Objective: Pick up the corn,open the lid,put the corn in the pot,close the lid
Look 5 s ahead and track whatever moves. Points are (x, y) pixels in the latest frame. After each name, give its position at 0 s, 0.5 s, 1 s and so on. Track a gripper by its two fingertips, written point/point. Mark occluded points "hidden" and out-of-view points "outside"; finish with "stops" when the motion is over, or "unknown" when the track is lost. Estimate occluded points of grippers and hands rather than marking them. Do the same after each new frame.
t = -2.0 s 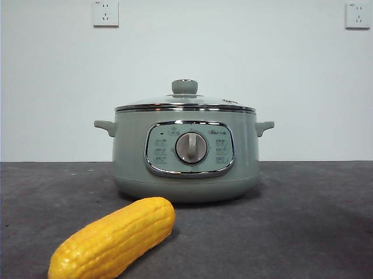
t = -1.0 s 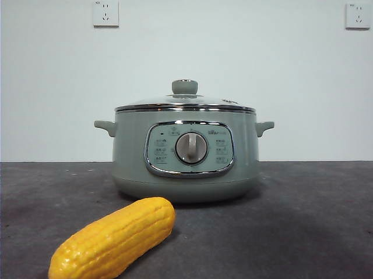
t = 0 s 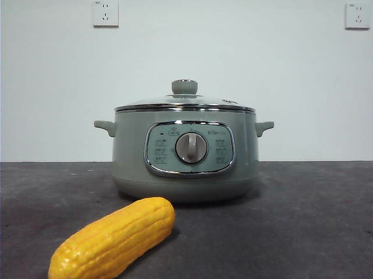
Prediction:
yellow corn cob: (112, 239) (112, 239) (112, 239) (112, 239) (112, 239) (112, 239) (118, 239) (228, 82) hidden hidden hidden
left gripper: outside outside outside outside outside outside outside (27, 24)/(32, 18) (100, 26)/(105, 22) (152, 54)/(170, 43) (163, 78)/(195, 70)
right gripper: outside (331, 39)/(334, 43) (194, 99)/(217, 111) (95, 148)/(182, 178) (74, 194)/(182, 210) (67, 235)/(181, 242) (89, 244)/(151, 247) (199, 94)/(246, 82) outside outside outside

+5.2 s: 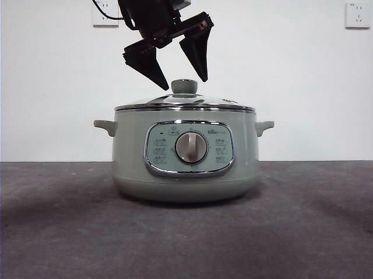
glass pot lid with green knob: (185, 100) (185, 100) (185, 100) (165, 85) (113, 75) (74, 80) (69, 80) (71, 79) (76, 80) (126, 72) (174, 68)
left gripper: (167, 90)/(206, 81) (171, 95)/(200, 92) (175, 94)/(199, 91) (155, 75)/(179, 74) (104, 62)/(128, 61) (67, 67)/(91, 68) (62, 67)/(85, 68) (64, 67)/(88, 67) (69, 66)/(94, 67) (115, 58)/(142, 58) (160, 53)/(188, 51)
right gripper: outside outside outside outside outside (178, 95)/(202, 96) (165, 135)/(188, 137) (165, 138)/(206, 145) (181, 68)/(199, 70) outside outside

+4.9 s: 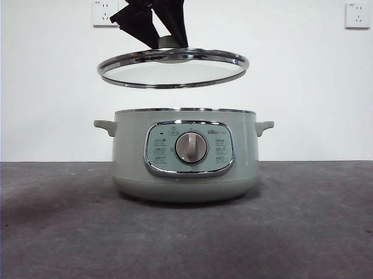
glass pot lid with green knob: (173, 66) (180, 82) (183, 98) (185, 99) stops
left gripper: (159, 51)/(187, 49) (167, 69)/(194, 66) (170, 88)/(198, 88) (173, 91)/(199, 89) (175, 94)/(199, 92) (172, 96)/(201, 92) (168, 96)/(204, 91) outside outside outside outside

